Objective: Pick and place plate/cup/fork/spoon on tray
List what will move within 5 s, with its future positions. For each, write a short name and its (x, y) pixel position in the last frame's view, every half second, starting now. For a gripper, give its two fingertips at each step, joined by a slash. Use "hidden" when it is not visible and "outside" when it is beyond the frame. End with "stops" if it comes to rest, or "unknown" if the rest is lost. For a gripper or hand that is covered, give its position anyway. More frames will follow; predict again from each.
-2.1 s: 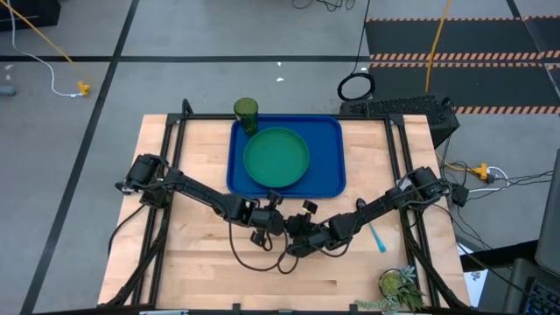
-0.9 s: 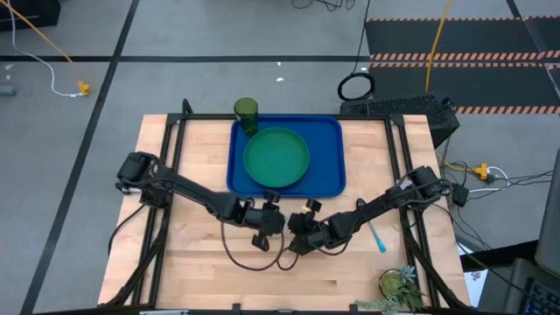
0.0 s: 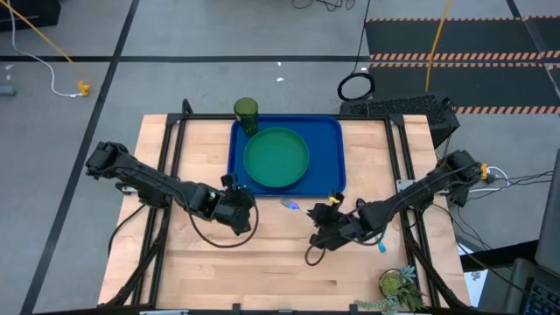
fork with light blue handle: (305, 212) (311, 195) (314, 178) (315, 160) (315, 150) (313, 150) (316, 150) (318, 152) (318, 156) (317, 160) (317, 161)
robot's left gripper: (251, 193)/(253, 203) (250, 201)/(253, 211) (251, 203)/(254, 213) (253, 203)/(255, 213) (252, 206)/(254, 216) stops
robot's right gripper: (307, 212)/(307, 211) (312, 198)/(313, 198) (313, 179)/(313, 179) (317, 161)/(317, 161) (312, 152)/(312, 152) (312, 154)/(312, 154) (317, 149)/(318, 149) (316, 154)/(316, 154) (316, 158)/(316, 158) (315, 159)/(318, 159) (313, 155)/(318, 155)

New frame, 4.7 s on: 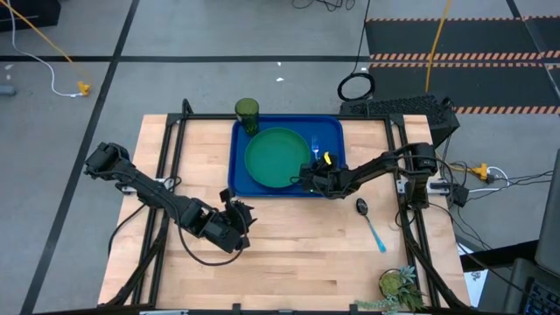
spoon with light blue handle: (371, 225) (371, 225) (371, 225) (371, 225) (371, 225) (371, 225) (370, 223) (364, 228) (360, 231) stops
robot's right gripper: (315, 159)/(318, 159) (310, 155)/(315, 154) (314, 183)/(318, 180) (339, 216)/(343, 214) (365, 225)/(369, 222) (368, 220)/(372, 217) (368, 220)/(372, 218) (364, 222)/(368, 220) (356, 225)/(360, 222) (350, 230)/(353, 227) (351, 231)/(353, 227)

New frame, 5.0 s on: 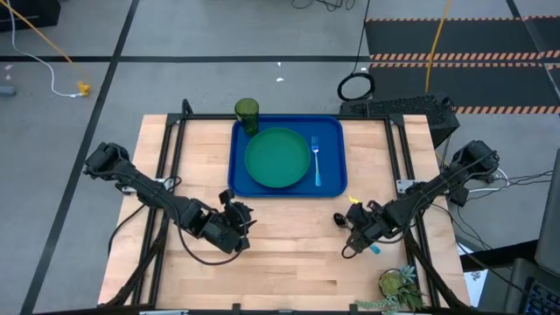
spoon with light blue handle: (357, 233) (357, 233) (357, 233) (356, 234) (346, 224) (330, 199) (321, 171) (324, 152) (330, 156) stops
robot's right gripper: (351, 231)/(353, 227) (350, 233)/(352, 229) (350, 234)/(352, 230) (352, 232)/(352, 231) (343, 225)/(343, 225) (324, 195)/(324, 195) (316, 165)/(316, 165) (321, 149)/(321, 149) (328, 151)/(328, 151) stops

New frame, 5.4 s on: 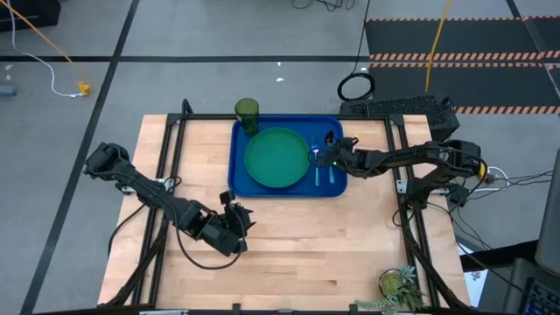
robot's left gripper: (253, 211)/(255, 221) (253, 211)/(255, 221) (253, 211)/(255, 221) (253, 211)/(255, 221) (253, 212)/(255, 222) (253, 212)/(255, 222) (253, 211)/(256, 220) (253, 210)/(256, 220) (253, 211)/(256, 221) (253, 205)/(256, 215) (243, 185)/(247, 194)
robot's right gripper: (328, 153)/(328, 153) (327, 152)/(327, 152) (326, 153)/(326, 153) (323, 152)/(327, 152) (322, 163)/(326, 162) (328, 170)/(328, 170) (329, 175)/(329, 175) (329, 177)/(329, 177) (326, 178)/(326, 178) (316, 173)/(316, 173) (320, 180)/(320, 180)

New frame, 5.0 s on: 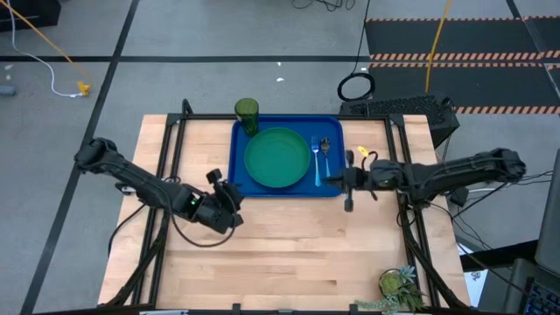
robot's left gripper: (243, 185)/(247, 194) (242, 186)/(242, 188) (237, 187)/(237, 188) (231, 187)/(231, 187) (230, 187)/(230, 187) (230, 187)/(230, 188) (226, 188)/(226, 190) (222, 191)/(222, 192) (223, 193)/(223, 194) (223, 190)/(223, 191) (219, 188)/(218, 189)
robot's right gripper: (320, 180)/(320, 180) (334, 185)/(334, 185) (340, 191)/(340, 191) (346, 190)/(346, 190) (352, 191)/(352, 191) stops

